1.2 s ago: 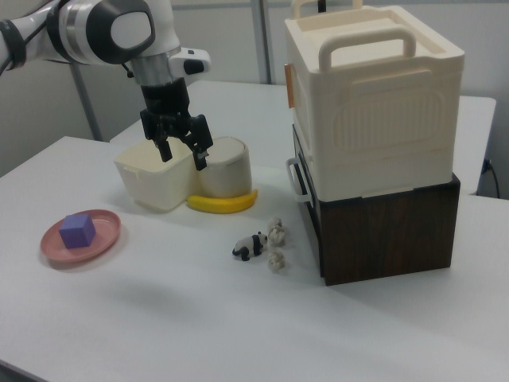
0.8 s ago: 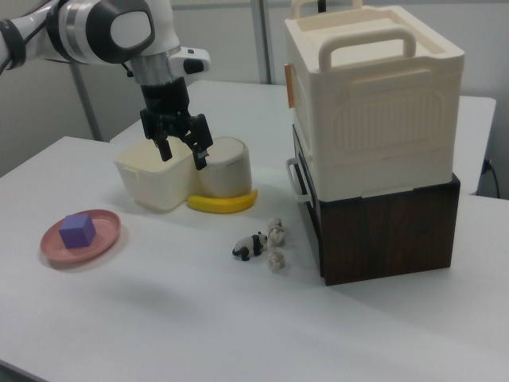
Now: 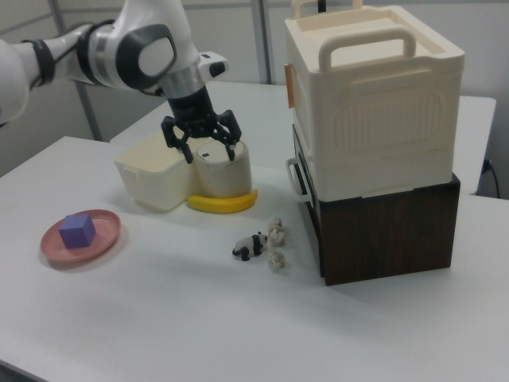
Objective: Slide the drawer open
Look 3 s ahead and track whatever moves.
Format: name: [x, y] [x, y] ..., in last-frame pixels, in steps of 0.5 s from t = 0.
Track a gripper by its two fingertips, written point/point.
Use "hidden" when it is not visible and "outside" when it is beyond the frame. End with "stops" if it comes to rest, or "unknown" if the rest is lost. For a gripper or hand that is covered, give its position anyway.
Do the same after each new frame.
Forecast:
wooden drawer with white handle: [348, 180] [348, 180] [348, 180] [337, 182] [321, 186] [298, 190] [275, 195]
gripper: [232, 158]/[194, 162] [270, 169]/[235, 176] [298, 179]/[266, 186] [298, 181]/[276, 187] [250, 196]/[244, 197] [219, 189]/[202, 189] [204, 172]/[171, 169]

